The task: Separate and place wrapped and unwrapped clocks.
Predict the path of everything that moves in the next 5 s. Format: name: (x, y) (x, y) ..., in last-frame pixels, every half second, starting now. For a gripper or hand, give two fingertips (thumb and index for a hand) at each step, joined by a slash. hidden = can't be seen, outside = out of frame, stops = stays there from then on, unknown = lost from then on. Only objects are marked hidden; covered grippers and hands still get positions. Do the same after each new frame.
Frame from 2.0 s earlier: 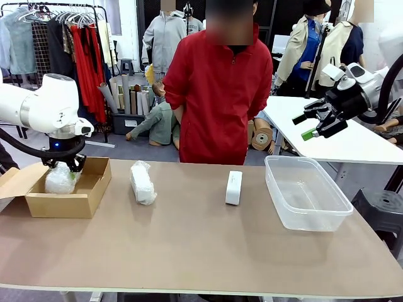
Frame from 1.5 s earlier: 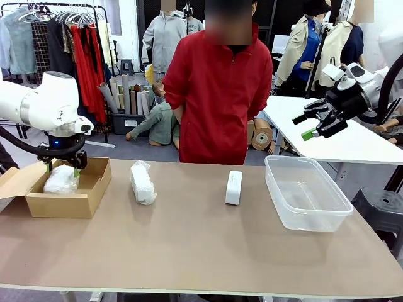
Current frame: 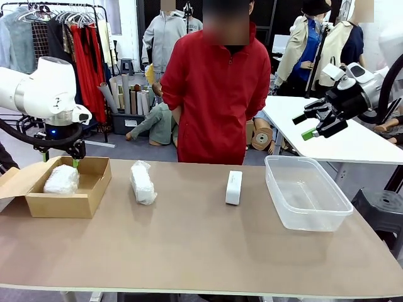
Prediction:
robot's left gripper: (73, 166)/(47, 161) (74, 167)/(48, 161) (94, 155)/(77, 152) (100, 127)/(97, 119) (91, 132)/(102, 120) (88, 135)/(100, 123) (81, 140)/(94, 127) (94, 130)/(102, 118) (96, 127)/(104, 116) stops

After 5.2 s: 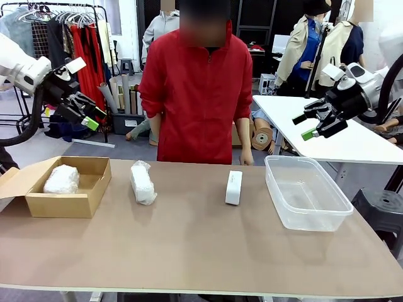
hand on the right: (241, 165)/(247, 169) (245, 133)/(250, 138) (237, 141)/(241, 151) (230, 147)/(234, 161) (230, 144)/(235, 159) (230, 142)/(235, 156) stops
robot's right gripper: (294, 123)/(303, 137) (294, 123)/(303, 137) (294, 123)/(303, 137) (294, 123)/(303, 137) (294, 123)/(303, 137) (294, 123)/(303, 137) (294, 123)/(303, 137) (294, 123)/(303, 137) (294, 123)/(303, 137) (287, 125)/(295, 138) (262, 108)/(258, 116)

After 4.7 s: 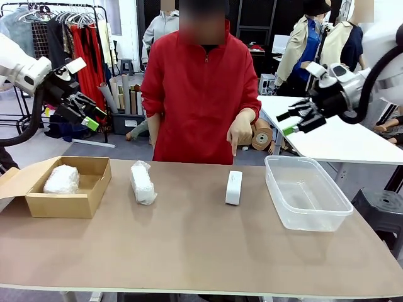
hand on the right: (228, 141)/(234, 155) (229, 140)/(235, 155) (231, 139)/(237, 154) (233, 137)/(239, 152) (235, 137)/(240, 152) (237, 138)/(242, 152) outside outside outside outside outside
robot's right gripper: (277, 120)/(283, 132) (259, 109)/(250, 115) (261, 113)/(252, 119) (260, 113)/(251, 119) (262, 120)/(255, 129) (251, 149)/(238, 160) (245, 154)/(223, 160) (248, 153)/(226, 161) (265, 166)/(238, 171) (249, 176)/(222, 174) (244, 176)/(220, 171)

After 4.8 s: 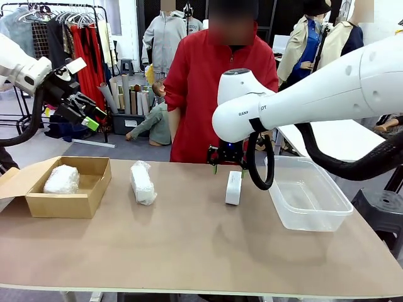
white rectangular unwrapped clock: (234, 187) (234, 187) (234, 187) (234, 187) (234, 187) (233, 187) (239, 174) (246, 151) (254, 128) (255, 108) (255, 98)
robot's right gripper: (242, 177)/(217, 172) (245, 176)/(220, 171) (245, 178)/(221, 173) (245, 182)/(222, 177) (245, 186)/(223, 182) (241, 187)/(228, 185) (244, 177)/(232, 175) (258, 147)/(245, 148) (262, 125)/(249, 127) (265, 107)/(252, 108) (262, 94)/(248, 94)

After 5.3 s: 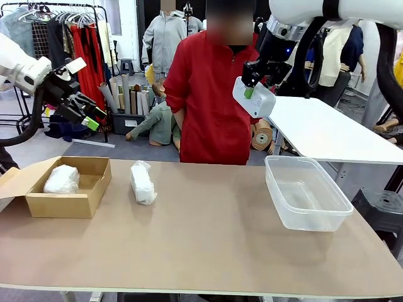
white rectangular unwrapped clock: (254, 98) (254, 98) (260, 102) (285, 126) (299, 159) (300, 164) (300, 168) (302, 175) (304, 186) (303, 193) (303, 194)
robot's right gripper: (261, 96)/(248, 96) (261, 96)/(248, 96) (266, 98)/(253, 100) (295, 125)/(283, 127) (306, 160)/(294, 161) (307, 164)/(294, 164) (306, 164)/(293, 163) (309, 174)/(296, 173) (311, 184)/(298, 183) (310, 190)/(297, 190) (310, 193)/(297, 192)

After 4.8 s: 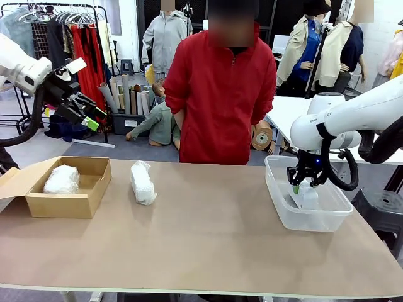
robot's right gripper: (310, 192)/(297, 191) (313, 193)/(296, 192) (318, 190)/(293, 189) (321, 184)/(296, 184) (320, 186)/(295, 186) (321, 183)/(297, 184) (321, 161)/(305, 168) (300, 147)/(300, 155) (288, 130)/(294, 137) (282, 118)/(287, 124) (282, 118)/(286, 128)

